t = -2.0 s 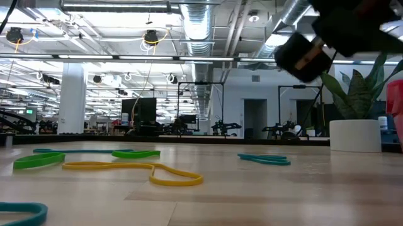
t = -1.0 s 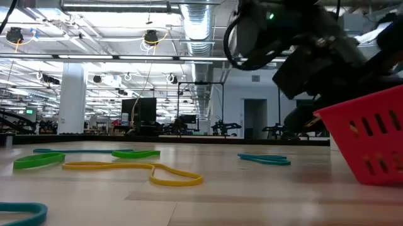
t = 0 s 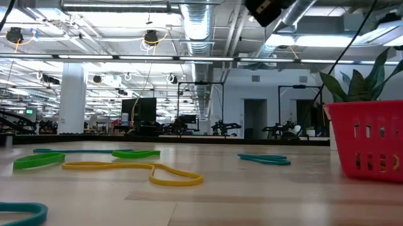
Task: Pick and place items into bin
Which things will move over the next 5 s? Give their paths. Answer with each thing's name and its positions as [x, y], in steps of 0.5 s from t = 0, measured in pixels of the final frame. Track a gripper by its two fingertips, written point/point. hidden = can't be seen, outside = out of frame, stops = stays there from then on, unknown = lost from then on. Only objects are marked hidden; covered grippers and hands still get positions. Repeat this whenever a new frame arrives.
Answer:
teal rubber band: [264, 159] [264, 159] [264, 159] [266, 159] [266, 159] [263, 159] [263, 147] [263, 132] [309, 123] hidden hidden
robot's left gripper: outside [100, 16]/[103, 15] [96, 33]/[99, 32] [97, 33]/[100, 32] [97, 33]/[100, 32] [98, 32]/[101, 31] [100, 30]/[103, 29] [104, 27]/[107, 26] stops
robot's right gripper: outside [250, 107]/[244, 110] [246, 155]/[241, 154] [250, 149]/[245, 148] [241, 150]/[237, 149] [244, 160]/[239, 159] [233, 157]/[232, 157] [258, 102]/[258, 102] [334, 91]/[334, 91] [303, 38]/[303, 38] outside

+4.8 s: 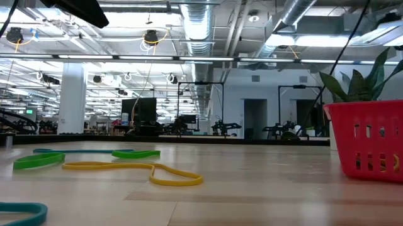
green rubber band: [136, 154] [136, 154] [136, 154] [136, 154] [136, 154] [136, 154] [136, 154] [136, 154] [147, 134] [230, 64] [295, 36]
robot's left gripper: [104, 27]/[108, 26] [105, 26]/[109, 25] [105, 26]/[109, 25] [102, 27]/[106, 25] [91, 27]/[95, 25] [129, 76]/[133, 70] [141, 141]/[147, 138] [137, 155]/[143, 155] [145, 151]/[145, 151] [233, 39]/[233, 39] [326, 29]/[326, 29]
robot's right gripper: outside [358, 2]/[358, 2] [382, 49]/[374, 52] [302, 47]/[296, 48] [261, 9]/[258, 14] [249, 61]/[246, 63] [234, 80]/[232, 81] [213, 55]/[213, 59] [234, 14]/[232, 20] outside outside

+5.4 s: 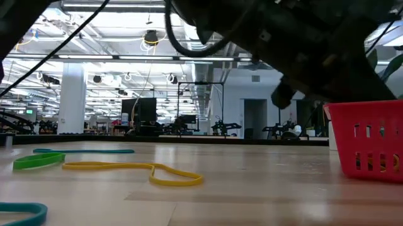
green rubber band: [39, 161] [39, 161] [39, 161] [39, 161] [39, 161] [39, 161] [39, 161] [57, 151] [161, 96] [301, 52] [380, 104]
robot's left gripper: [398, 100]/[398, 100] [355, 101]/[366, 98] outside [109, 19]/[110, 17] [60, 135]/[60, 136] [66, 145]/[65, 145] [60, 146]/[60, 146] [62, 164]/[62, 166] [185, 55]/[185, 55] [324, 39]/[324, 39] outside
robot's right gripper: outside outside outside outside outside/[254, 3] outside/[246, 1] outside/[246, 2] outside/[246, 2] outside outside outside

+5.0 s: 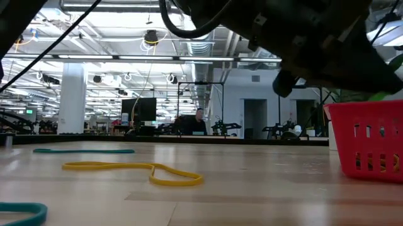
yellow rubber band: [136, 172] [136, 172] [136, 172] [136, 172] [136, 172] [136, 172] [136, 172] [136, 172] [189, 145] [276, 83] [336, 46]
robot's left gripper: outside [363, 110]/[375, 107] [238, 41]/[243, 36] outside [108, 16]/[112, 15] [98, 74]/[102, 73] [102, 74]/[107, 73] stops
robot's right gripper: outside outside [242, 2]/[239, 9] [245, 22]/[241, 28] [209, 60]/[206, 66] [162, 139]/[164, 139] [155, 149]/[157, 149] [155, 179]/[156, 177] [191, 99]/[191, 99] [283, 27]/[283, 27] [336, 7]/[336, 7]

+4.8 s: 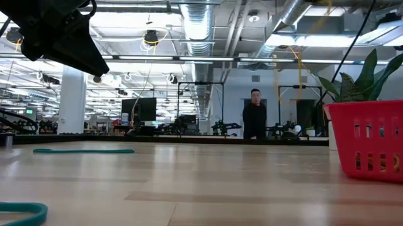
yellow rubber band: [301, 47] [372, 44] hidden hidden hidden hidden hidden hidden hidden hidden hidden
teal rubber band: [20, 213] [20, 213] [20, 213] [20, 213] [20, 213] [20, 213] [20, 213] [20, 213] [35, 190] [140, 153] [245, 116]
robot's left gripper: [103, 74]/[108, 73] [103, 74]/[108, 73] [103, 74]/[108, 73] [103, 74]/[108, 73] [104, 74]/[108, 72] [104, 80]/[109, 78] [105, 93]/[109, 91] stops
robot's right gripper: [310, 2]/[310, 2] outside outside/[349, 1] [268, 10]/[261, 16] [133, 56]/[133, 62] outside/[11, 101] outside outside outside [34, 178]/[35, 178] [230, 44]/[230, 44]

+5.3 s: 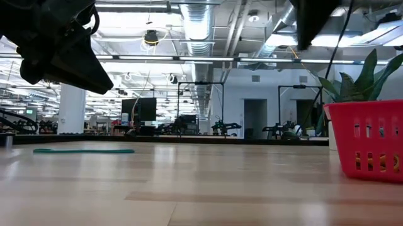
teal rubber band: [84, 151] [84, 151] [84, 151] [84, 151] [84, 151] [84, 151] [84, 151] [84, 151] [84, 151] [115, 114] [175, 39]
robot's left gripper: [108, 92]/[112, 89] [108, 92]/[113, 89] [109, 91]/[114, 88] [109, 91]/[114, 88] [109, 91]/[114, 88] [109, 91]/[114, 88] [93, 114]/[97, 113] [91, 131]/[93, 133] [85, 156]/[87, 157] [99, 152]/[99, 152] [196, 18]/[196, 18]
robot's right gripper: [302, 50]/[302, 50] [379, 93]/[379, 93] outside outside [383, 99]/[378, 100] [348, 100]/[334, 99] [246, 2]/[240, 7] [220, 31]/[218, 36] [215, 41]/[215, 46] [219, 48]/[219, 54] [226, 5]/[223, 15]

